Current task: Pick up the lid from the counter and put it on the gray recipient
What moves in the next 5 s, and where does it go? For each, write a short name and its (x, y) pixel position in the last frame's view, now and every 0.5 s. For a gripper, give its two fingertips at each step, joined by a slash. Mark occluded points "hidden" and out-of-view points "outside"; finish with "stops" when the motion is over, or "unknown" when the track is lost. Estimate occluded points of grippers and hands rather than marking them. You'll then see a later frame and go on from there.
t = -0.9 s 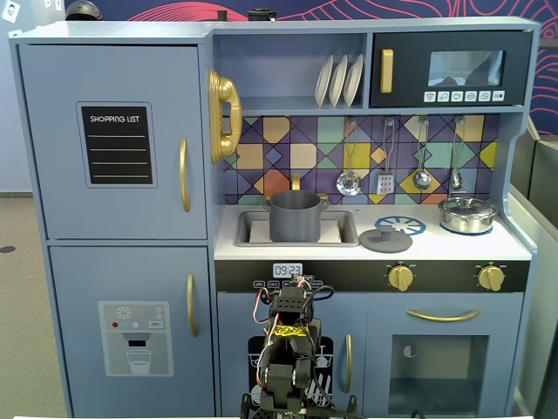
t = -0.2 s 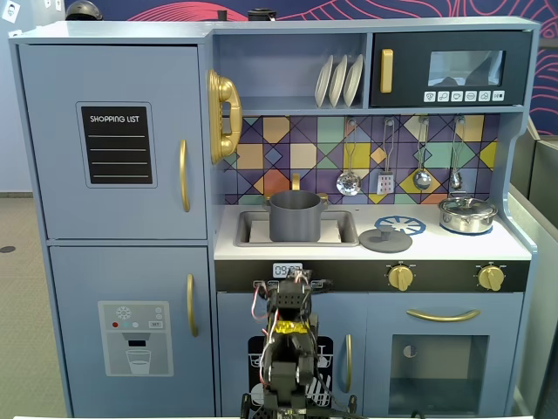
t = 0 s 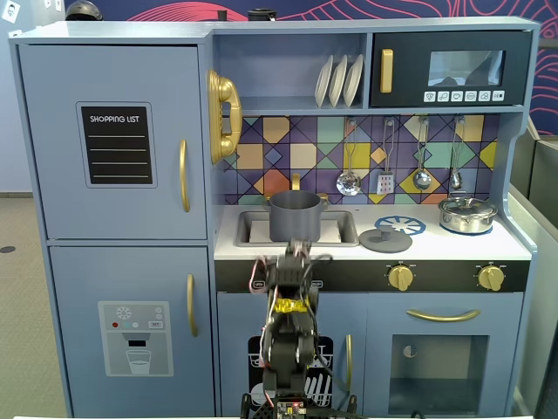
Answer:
gray pot lid: (385, 240) (385, 240) (385, 240) (385, 240) (385, 240) (386, 240) (386, 237) (352, 185) (311, 186) (296, 191) (296, 195)
black robot gripper: (296, 260)/(301, 260) (329, 231)/(336, 232) (354, 225)/(374, 230) (370, 227)/(392, 231) (379, 231)/(402, 232) (381, 231)/(392, 232) (380, 226)/(391, 228) (348, 176)/(357, 178) (307, 178)/(316, 178) (291, 182)/(300, 182) (291, 186)/(304, 186)

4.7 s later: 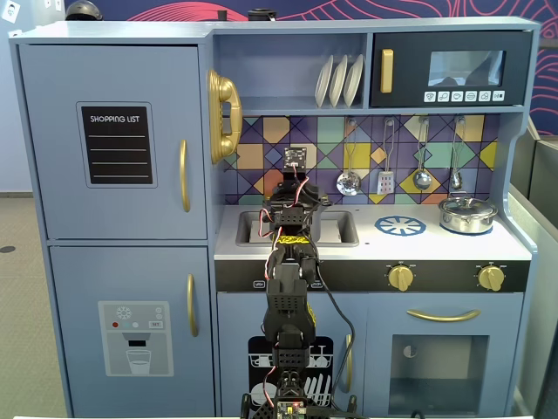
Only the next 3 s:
black robot gripper: (291, 185)/(301, 185) (291, 187)/(306, 187) (290, 197)/(308, 197) (290, 217)/(304, 217) (290, 237)/(300, 237) (290, 261)/(297, 261) (290, 290)/(296, 290)

